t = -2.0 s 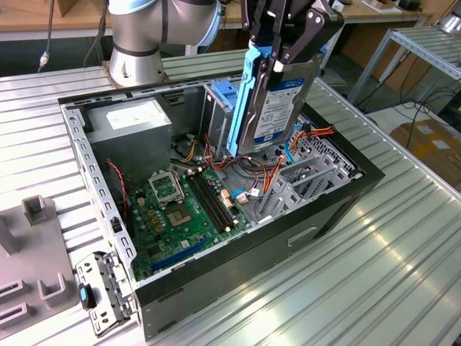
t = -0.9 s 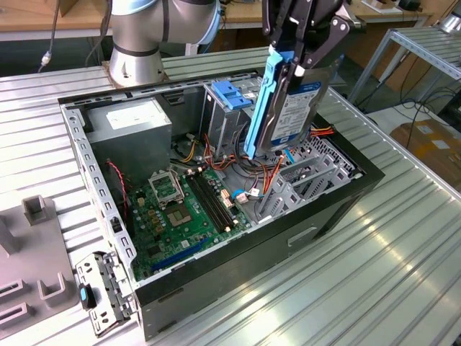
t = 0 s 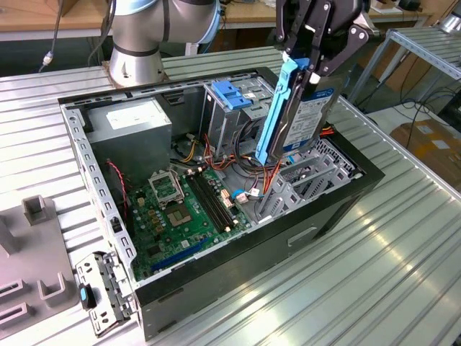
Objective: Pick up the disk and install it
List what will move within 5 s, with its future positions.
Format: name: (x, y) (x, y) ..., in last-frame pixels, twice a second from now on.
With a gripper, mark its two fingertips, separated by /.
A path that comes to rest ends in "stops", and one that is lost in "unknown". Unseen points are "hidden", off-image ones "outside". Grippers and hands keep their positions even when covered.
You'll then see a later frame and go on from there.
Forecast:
hard disk in blue caddy: (305, 107) (314, 110) (319, 114) (321, 118) (322, 123) (323, 127) (323, 129) (323, 131) (323, 131) stops
gripper: (294, 86)/(308, 97) (306, 86)/(321, 97) (313, 91)/(327, 102) (317, 94)/(330, 105) (319, 97)/(332, 108) (320, 103)/(333, 114) (320, 106)/(334, 117) (320, 106)/(334, 117) (320, 107)/(333, 118) (318, 108)/(331, 119) (317, 109)/(330, 120)

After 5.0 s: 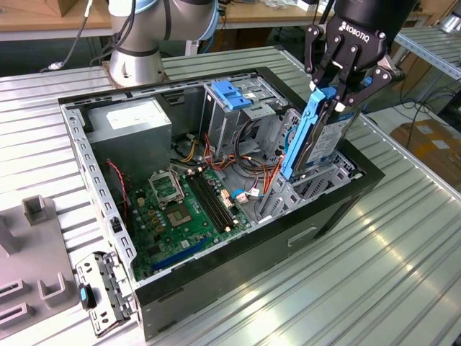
hard disk in blue caddy: (320, 133) (319, 135) (316, 142) (310, 156) (303, 171) (297, 185) stops
gripper: (317, 109)/(330, 120) (316, 112)/(329, 123) (315, 114)/(328, 125) (313, 118)/(326, 129) (311, 117)/(327, 132) (310, 119)/(326, 133) (315, 127)/(324, 135) (319, 137)/(321, 139) (322, 142)/(322, 142) stops

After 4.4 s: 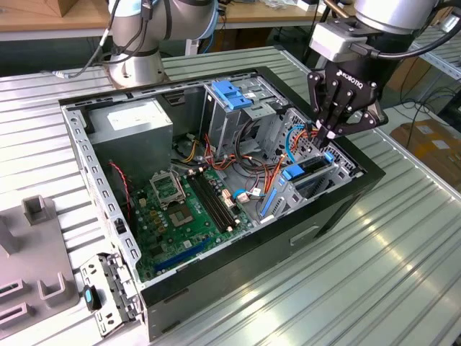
gripper: (323, 143)/(323, 143) (323, 143)/(323, 143) (326, 142)/(326, 143) (336, 139)/(336, 139) (341, 137)/(342, 137) (342, 136)/(343, 137) (344, 136)/(344, 136) (347, 132)/(347, 132) (344, 126)/(344, 126) (342, 121)/(343, 121) (342, 119)/(343, 120)

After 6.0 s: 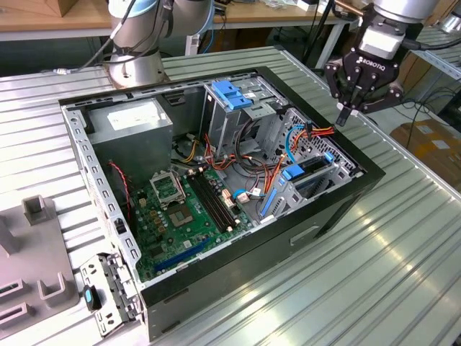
gripper: (342, 120)/(342, 120) (336, 118)/(347, 122) (331, 116)/(352, 123) (331, 118)/(351, 123) (329, 120)/(350, 123) (328, 123)/(347, 124) (325, 127)/(344, 127) (329, 127)/(340, 128) (331, 127)/(338, 127) (337, 124)/(337, 124) (337, 124)/(337, 124)

